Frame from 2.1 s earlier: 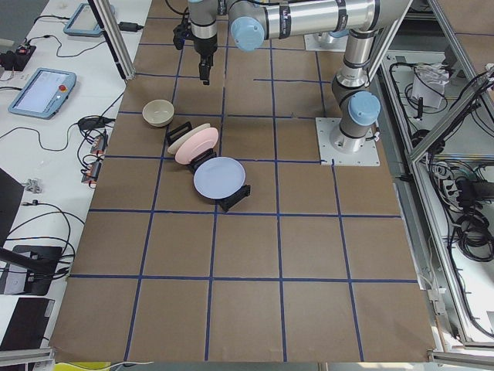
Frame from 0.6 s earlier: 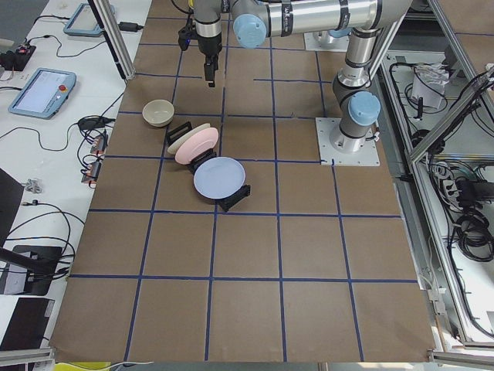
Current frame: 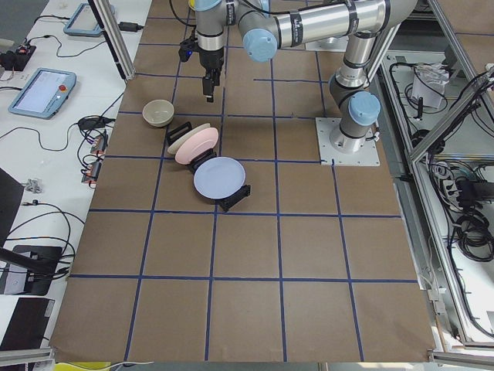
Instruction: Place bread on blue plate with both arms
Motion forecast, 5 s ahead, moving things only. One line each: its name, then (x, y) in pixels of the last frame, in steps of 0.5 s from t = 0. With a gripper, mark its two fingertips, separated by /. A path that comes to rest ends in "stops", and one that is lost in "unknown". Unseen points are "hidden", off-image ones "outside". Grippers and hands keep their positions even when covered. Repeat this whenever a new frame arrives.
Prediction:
blue plate: (219, 178) (219, 178) (219, 178) (219, 178) (219, 178) (219, 178) (219, 178) (219, 178) (220, 174) (221, 164) (230, 149)
left gripper: (208, 97)/(210, 102) (208, 130)/(208, 134) (208, 162)/(206, 166) (205, 183)/(202, 188) (198, 191)/(194, 196) (191, 199)/(187, 204) (191, 200)/(187, 205) (192, 201)/(189, 204) (193, 198)/(190, 201) (194, 189)/(191, 192) (204, 172)/(202, 175)

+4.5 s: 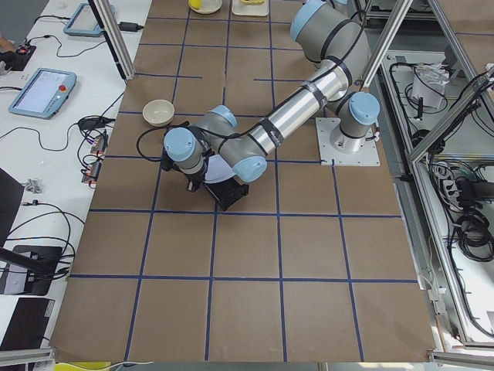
blue plate: (221, 164) (231, 149) (241, 133) (236, 112) (226, 88) (217, 70) (215, 72) (213, 75) stops
yellow bread: (252, 1) hidden hidden hidden hidden hidden hidden (237, 10) (226, 29) (215, 49) (208, 64)
left gripper: (194, 189)/(191, 192) (205, 171)/(203, 174) (216, 153)/(214, 156) (215, 130)/(214, 133) (210, 106)/(210, 109) (206, 85)/(207, 88) (208, 81)/(209, 84) (210, 77)/(211, 80) (209, 83)/(210, 87) (208, 91)/(210, 95) (208, 93)/(210, 97)
right gripper: outside outside outside outside outside outside outside (232, 8)/(233, 12) (222, 27)/(224, 32) (212, 47)/(214, 52) (205, 59)/(207, 65)

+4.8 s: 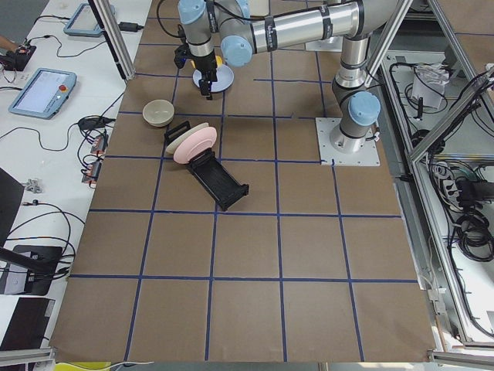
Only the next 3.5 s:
yellow bread: (208, 62) (209, 67) (210, 71) (211, 76) stops
left gripper: (207, 95)/(209, 100) (210, 89)/(212, 93) (213, 83)/(216, 87) (217, 76)/(219, 80) (223, 78)/(225, 82) (230, 80)/(232, 84) (230, 78)/(231, 82) (229, 77)/(230, 80)

